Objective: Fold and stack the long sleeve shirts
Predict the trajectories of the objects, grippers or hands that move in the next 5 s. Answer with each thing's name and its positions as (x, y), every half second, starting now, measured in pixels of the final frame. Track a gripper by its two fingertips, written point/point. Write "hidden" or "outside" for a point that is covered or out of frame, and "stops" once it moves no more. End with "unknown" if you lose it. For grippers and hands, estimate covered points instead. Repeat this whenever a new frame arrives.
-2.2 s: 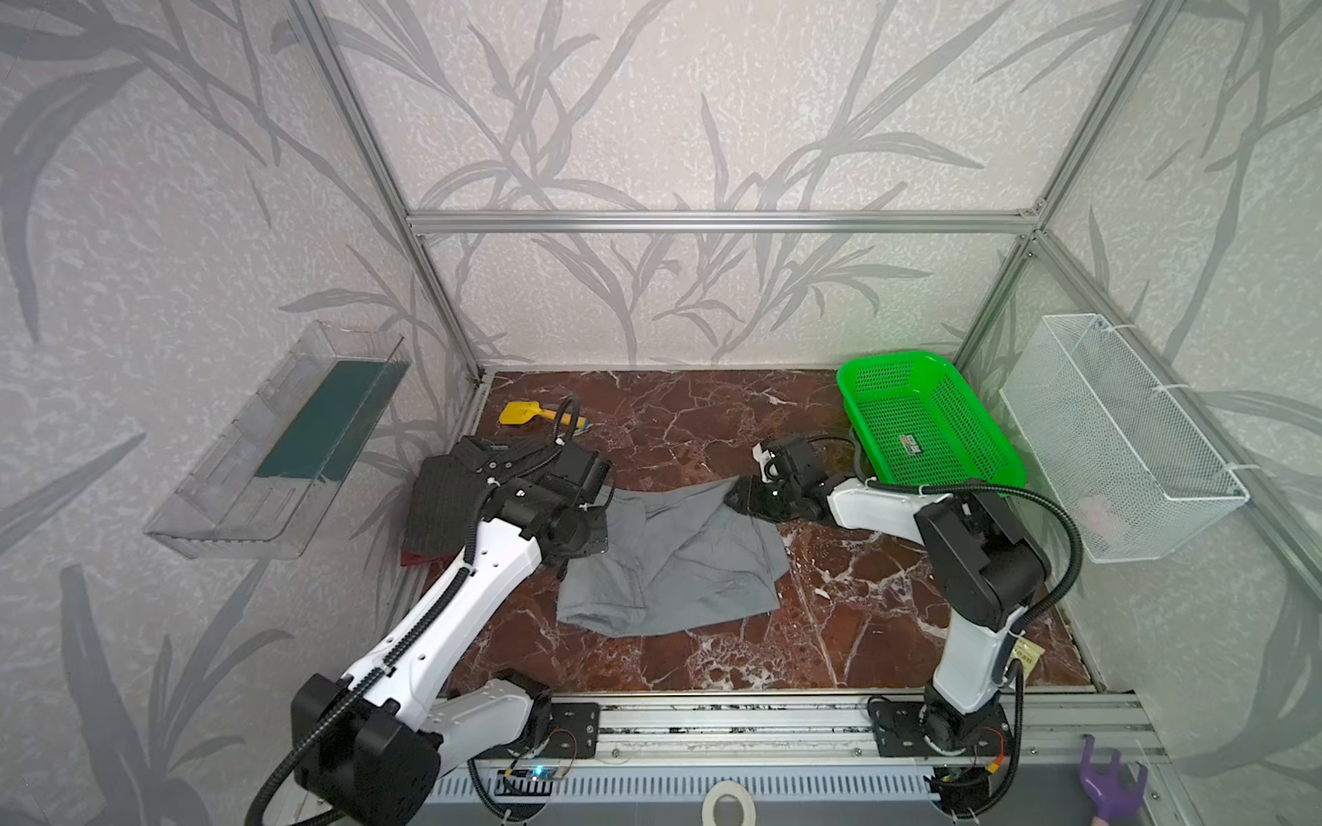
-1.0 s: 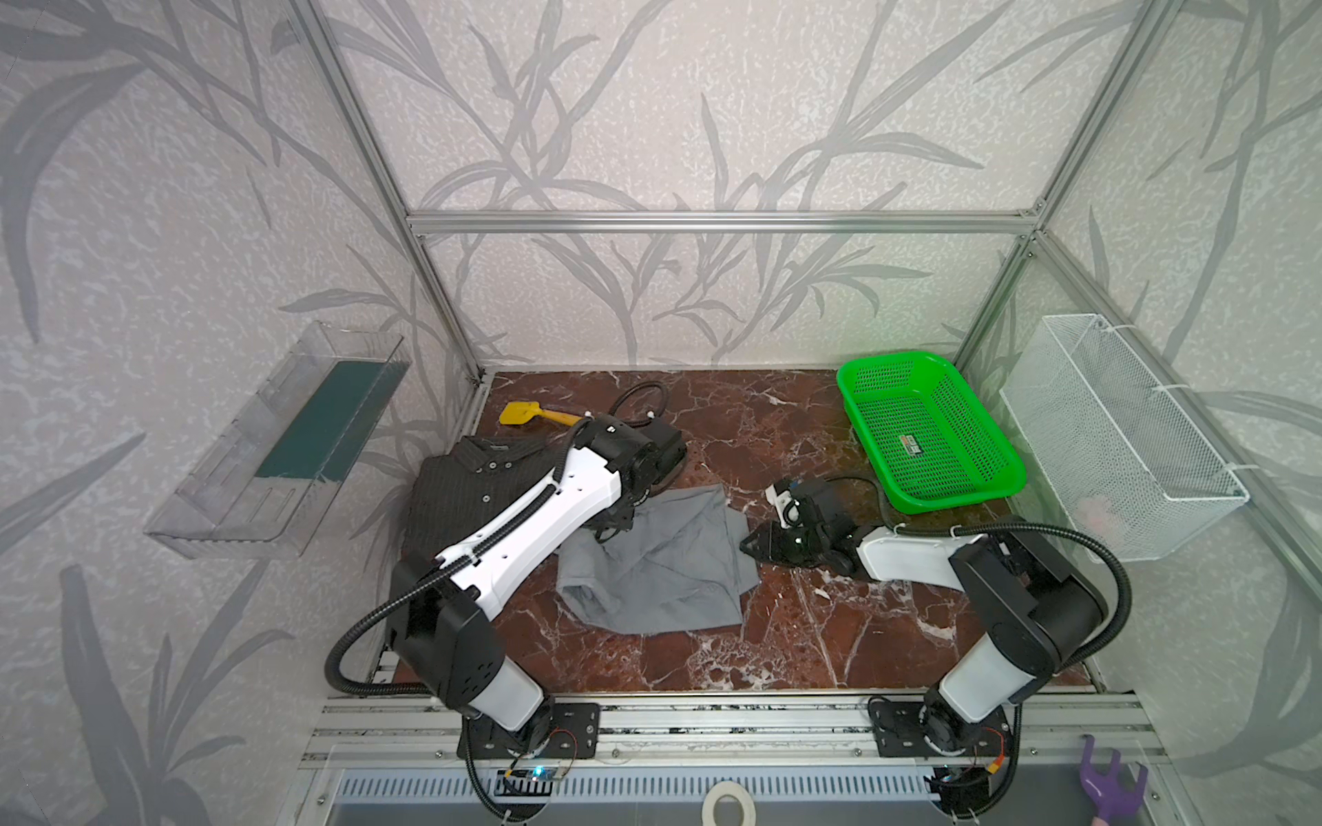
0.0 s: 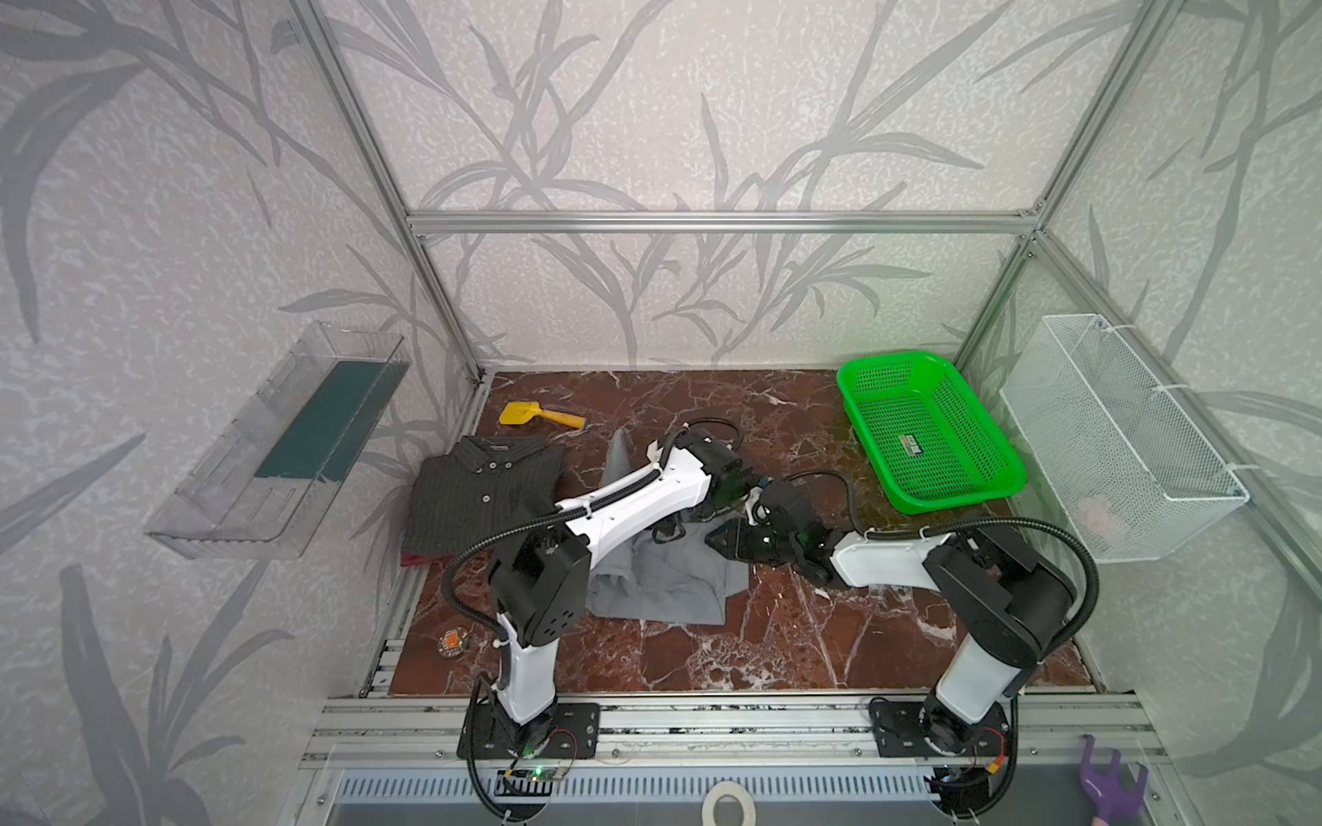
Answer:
grey long sleeve shirt: (661, 553) (661, 553) (661, 553) (661, 553) (663, 553) (676, 553) (690, 555) stops
robot's left gripper: (615, 507)/(616, 508) (607, 512)/(608, 513) (606, 512)/(608, 513) (605, 511)/(606, 512) (612, 513)/(614, 514) (641, 522)/(642, 522) (664, 532)/(665, 533) (685, 539)/(686, 540) (699, 547)/(700, 548) (707, 536)/(727, 551) (649, 474)/(688, 485)
robot's right gripper: (704, 540)/(712, 542) (660, 558)/(665, 560) (635, 552)/(636, 553) (613, 559)/(615, 559) (710, 543)/(711, 543) (771, 559)/(772, 560) (761, 592)/(762, 592) (741, 570)/(742, 571) (756, 574)/(757, 574) (758, 576)/(760, 576) (718, 533)/(748, 530)

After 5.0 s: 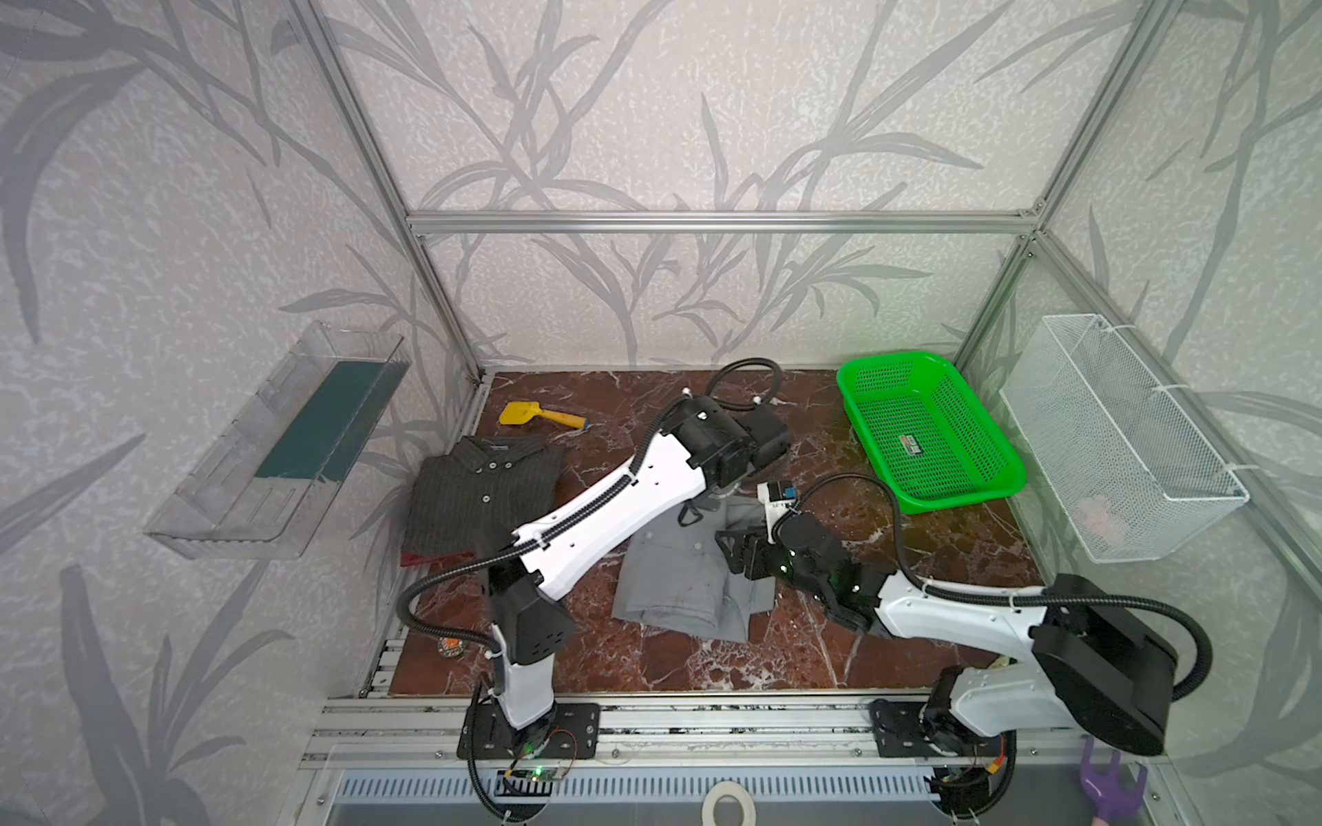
grey long sleeve shirt: (694, 564) (702, 562) (713, 560) (733, 570) (751, 577) (754, 579) (753, 580) (752, 585) (752, 596) (768, 580) (836, 529)
robot's left gripper: (649, 474)/(688, 485) (591, 517)/(629, 528) (596, 523)/(633, 532) (625, 543)/(659, 555) (660, 572)/(692, 585) (683, 548)/(717, 561) (722, 532)/(752, 551) (721, 569)/(752, 587) (723, 575)/(756, 591) (710, 541)/(746, 552) (646, 494)/(687, 493)
robot's right gripper: (718, 533)/(748, 530) (705, 532)/(733, 530) (721, 524)/(723, 524) (764, 547)/(766, 547) (782, 557)/(784, 557) (788, 550)/(824, 558) (808, 588)/(840, 602) (792, 577)/(819, 589) (789, 583)/(801, 588) (795, 560)/(798, 561) (849, 498)/(854, 497)

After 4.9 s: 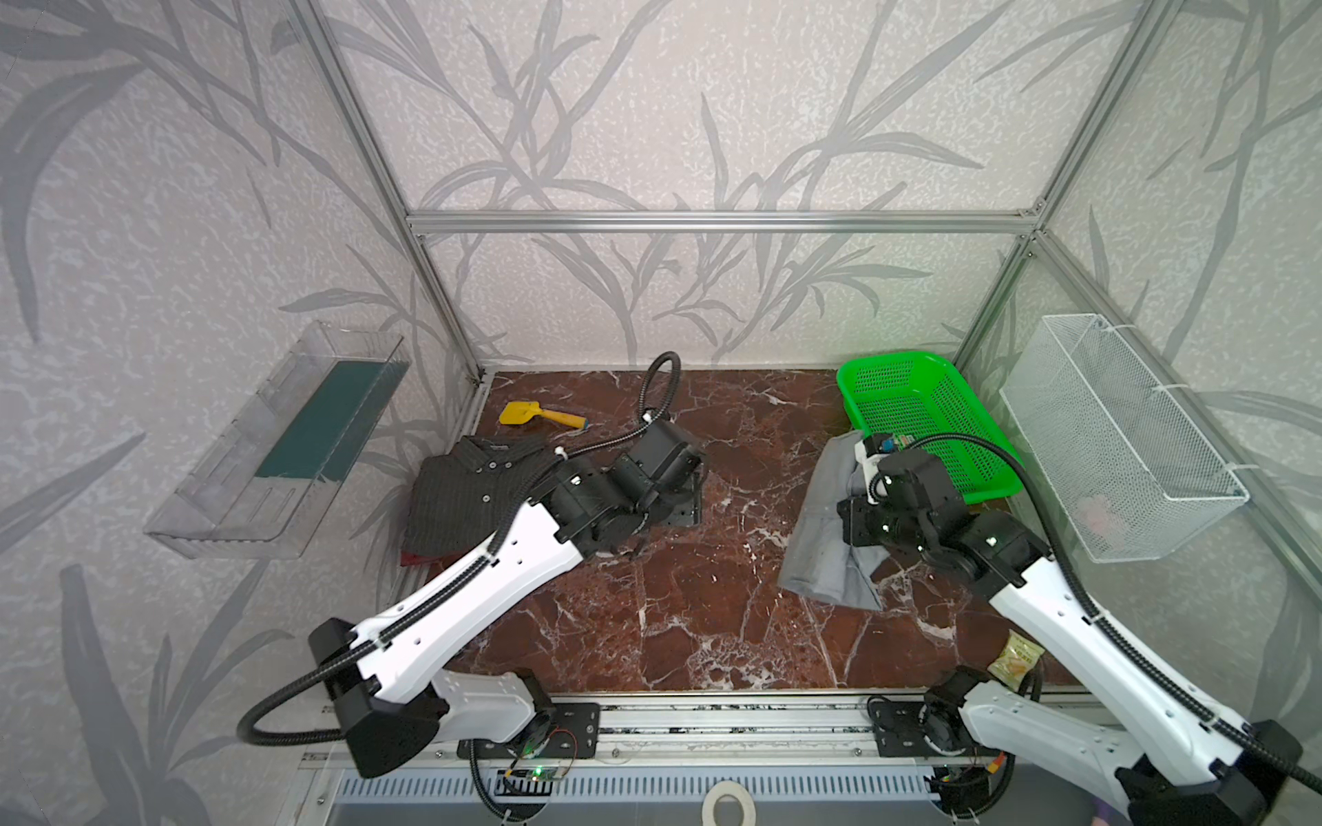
grey long sleeve shirt: (834, 531) (843, 520) (750, 568) (735, 586) (716, 586) (697, 585) (678, 584) stops
robot's left gripper: (655, 493)/(696, 494) (604, 521)/(640, 511) (555, 564)/(591, 545) (548, 567)/(584, 547) (586, 572)/(620, 554) (606, 533)/(639, 518) (602, 496)/(637, 484) (584, 589)/(633, 571) (583, 648)/(636, 624) (603, 642)/(646, 622) (632, 621)/(633, 620)
robot's right gripper: (839, 508)/(843, 508) (824, 488)/(828, 486) (700, 581)/(711, 567) (688, 578)/(715, 560) (800, 564)/(820, 563) (769, 634)/(783, 631) (622, 666)/(644, 654) (739, 560)/(768, 554) (733, 589)/(760, 582) (729, 590)/(755, 584) (724, 594)/(732, 591)

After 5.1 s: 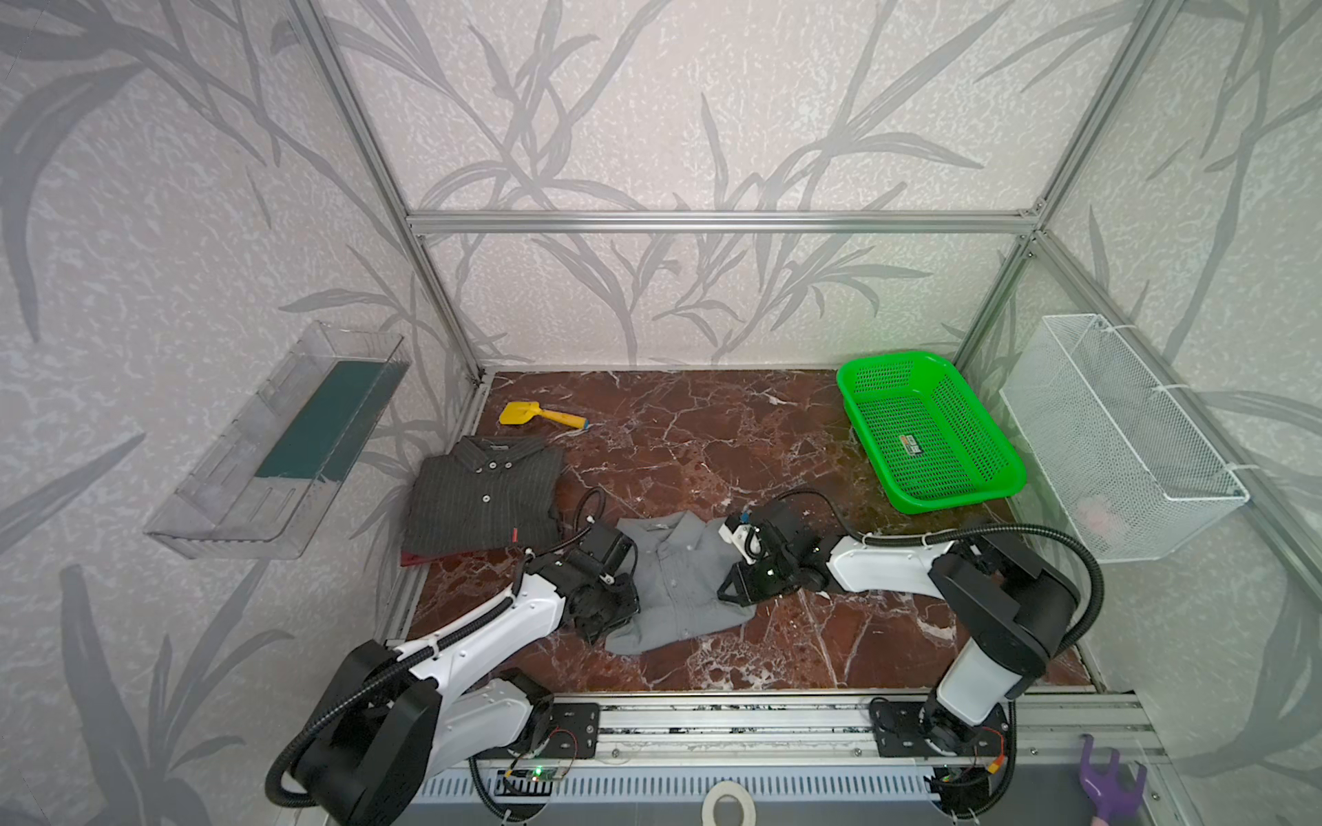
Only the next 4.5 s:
grey long sleeve shirt: (678, 582) (607, 519) (542, 485) (502, 481) (501, 486) (491, 498) (484, 501) stops
robot's left gripper: (627, 616)/(628, 616) (577, 503)/(577, 503) (482, 485)/(483, 484) (455, 489)/(455, 488) (456, 494)/(469, 479) (470, 461)/(517, 425) (487, 473)/(538, 443) (495, 500)/(548, 481) (501, 502)/(552, 488) (506, 488)/(556, 475)
robot's right gripper: (719, 597)/(722, 597) (631, 540)/(634, 539) (549, 493)/(551, 492) (514, 492)/(517, 491) (522, 499)/(525, 498) (510, 511)/(517, 508) (569, 484)/(608, 469) (781, 412)/(834, 400) (869, 479)/(924, 480) (862, 472)/(914, 472)

